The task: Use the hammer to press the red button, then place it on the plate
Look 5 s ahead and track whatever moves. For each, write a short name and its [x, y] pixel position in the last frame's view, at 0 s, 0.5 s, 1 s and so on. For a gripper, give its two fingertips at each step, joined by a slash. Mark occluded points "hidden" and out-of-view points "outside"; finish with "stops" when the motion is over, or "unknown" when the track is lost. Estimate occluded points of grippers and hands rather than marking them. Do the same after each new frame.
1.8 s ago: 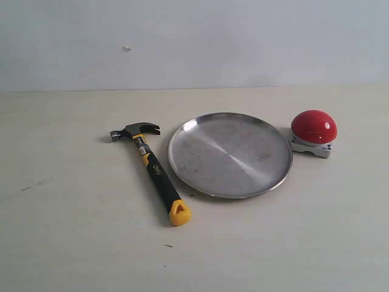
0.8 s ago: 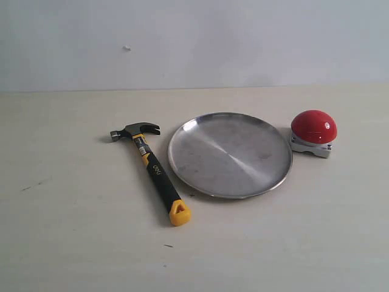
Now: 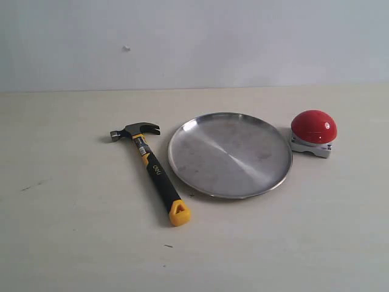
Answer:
robot's left gripper: outside outside outside outside outside [164, 127]/[164, 127] [168, 123]/[168, 123] [173, 95]/[173, 94] [150, 134]/[150, 133] [148, 139]/[148, 138] [136, 142]/[152, 131]

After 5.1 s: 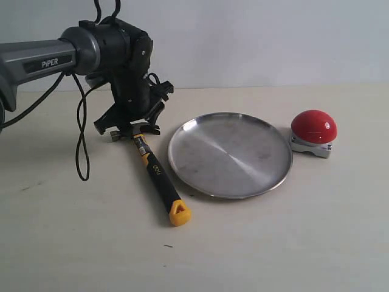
black and yellow claw hammer: [154, 169] [154, 169] [154, 169] [154, 169] [156, 168] [170, 172] [181, 174] [184, 193] [194, 193] [214, 190] [220, 190]
robot's left gripper: [130, 139]/[152, 125] [126, 146]/[149, 132] [127, 154]/[149, 140] [132, 151]/[145, 143] [126, 138]/[140, 131] [138, 136]/[154, 129] [147, 131]/[163, 123] [150, 159]/[168, 152] [162, 150]/[179, 142] [180, 147]/[196, 138] [185, 147]/[202, 138]

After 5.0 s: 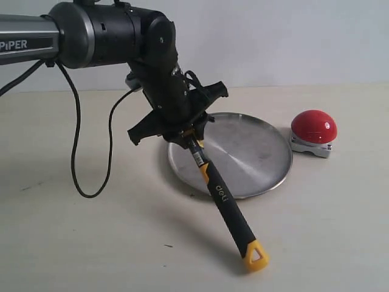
black and yellow claw hammer: [220, 190] [216, 203] [241, 188] [246, 187] [242, 188] [238, 189] [234, 191] [231, 197] [227, 204] [239, 204] [252, 201]
robot's left gripper: [185, 147]/[202, 138] [184, 162]/[199, 152] [202, 149]/[217, 138] [206, 147]/[221, 135] [208, 147]/[223, 135] [208, 147]/[223, 135] [206, 141]/[223, 133] [207, 149]/[224, 141] [210, 150]/[228, 143] [216, 152]/[234, 146] [241, 142]/[257, 134]

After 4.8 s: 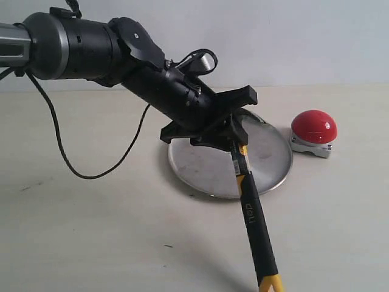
black and yellow claw hammer: [247, 204] [258, 198] [269, 192] [274, 185] [275, 177] [276, 170] [278, 165] [280, 163] [281, 153] [284, 151] [287, 150]
robot's left gripper: [233, 147]/[250, 140] [248, 135]/[264, 127] [247, 129]/[263, 120] [246, 117]/[261, 106] [249, 112]/[263, 101] [251, 109]/[265, 98] [252, 106]/[266, 94] [252, 106]/[266, 94] [248, 101]/[261, 89] [242, 104]/[257, 92] [236, 109]/[252, 96]
robot's right gripper: outside outside outside [290, 180]/[320, 179] [262, 191]/[294, 182] [254, 203]/[285, 196] [251, 211]/[277, 204] [257, 211]/[268, 208] [259, 195]/[270, 192] [262, 187]/[273, 183] [266, 174]/[279, 170]

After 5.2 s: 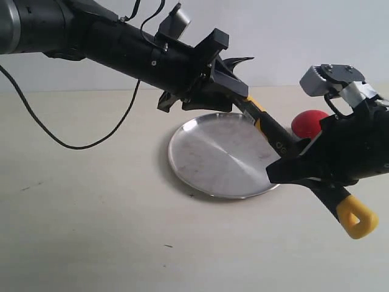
black and yellow claw hammer: [289, 150] [308, 137] [328, 125] hidden hidden hidden hidden [372, 83] hidden hidden hidden
robot's left gripper: [235, 109]/[252, 97] [228, 118]/[252, 103] [222, 104]/[244, 91] [198, 109]/[199, 109] [22, 244]/[22, 245] outside stops
robot's right gripper: [267, 174]/[279, 170] [270, 164]/[282, 161] [296, 148]/[310, 146] [372, 166]/outside [384, 164]/outside outside [373, 89]/[388, 91] [381, 131]/outside outside [360, 147]/[376, 146] [353, 160]/[369, 160]

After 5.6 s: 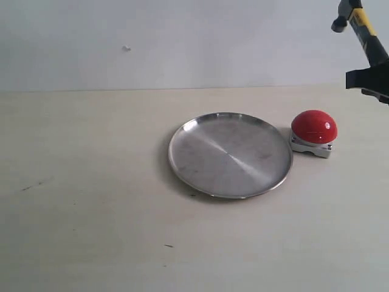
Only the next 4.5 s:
black and yellow claw hammer: [379, 61] [351, 126] [284, 95] [277, 71] [283, 49] [256, 57] [222, 127] [235, 130] [220, 130] [224, 136]
robot's right gripper: [362, 89]/[380, 89] [343, 148]/[359, 148] [262, 82]/[274, 88] [228, 130]/[239, 134] [288, 89]/[305, 88] [214, 84]/[228, 89] [204, 133]/[215, 141] [213, 134]/[221, 142] [203, 136]/[211, 143] [208, 141]/[215, 148]

